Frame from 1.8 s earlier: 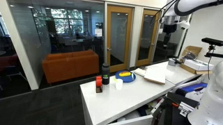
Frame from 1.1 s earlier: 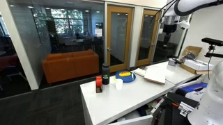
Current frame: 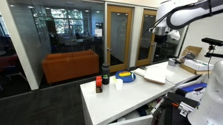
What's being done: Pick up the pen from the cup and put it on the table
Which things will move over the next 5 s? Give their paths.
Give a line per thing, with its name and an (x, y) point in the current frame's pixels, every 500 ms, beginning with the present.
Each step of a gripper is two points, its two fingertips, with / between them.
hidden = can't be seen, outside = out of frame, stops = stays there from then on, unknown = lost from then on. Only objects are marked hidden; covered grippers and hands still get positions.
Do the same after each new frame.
gripper: (158, 53)/(157, 58) (151, 59)/(147, 63) (144, 63)/(135, 65) (136, 68)/(126, 69) (133, 70)/(123, 70) (130, 70)/(121, 69) (129, 70)/(121, 68) (129, 72)/(120, 70) (128, 75)/(120, 74) (124, 76)/(117, 75) (121, 78)/(115, 75)

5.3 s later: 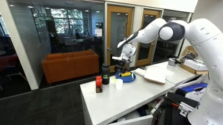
gripper: (120, 77)/(115, 75) (120, 77)/(114, 75) (120, 77)/(114, 75) (120, 77)/(114, 75) (120, 78)/(114, 76) (118, 79)/(113, 77) (117, 80)/(112, 77) (117, 82)/(112, 80) (116, 83)/(112, 82) (114, 84)/(113, 83) (114, 81)/(113, 80)

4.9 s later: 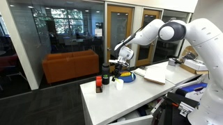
yellow highlighter pen: (117, 80) (118, 72) (118, 68) (121, 64) (130, 65) (140, 68) (140, 72) (139, 76) (138, 80) (137, 84) (137, 86)
gripper: (114, 81)/(113, 81) (114, 73)/(113, 73) (115, 69)/(114, 69) (118, 67)/(117, 67) (131, 66)/(130, 66) (141, 70)/(140, 70) (141, 75)/(140, 75) (140, 81)/(139, 81) (138, 83)/(137, 83) (137, 87)/(136, 87) (138, 86)/(134, 86)

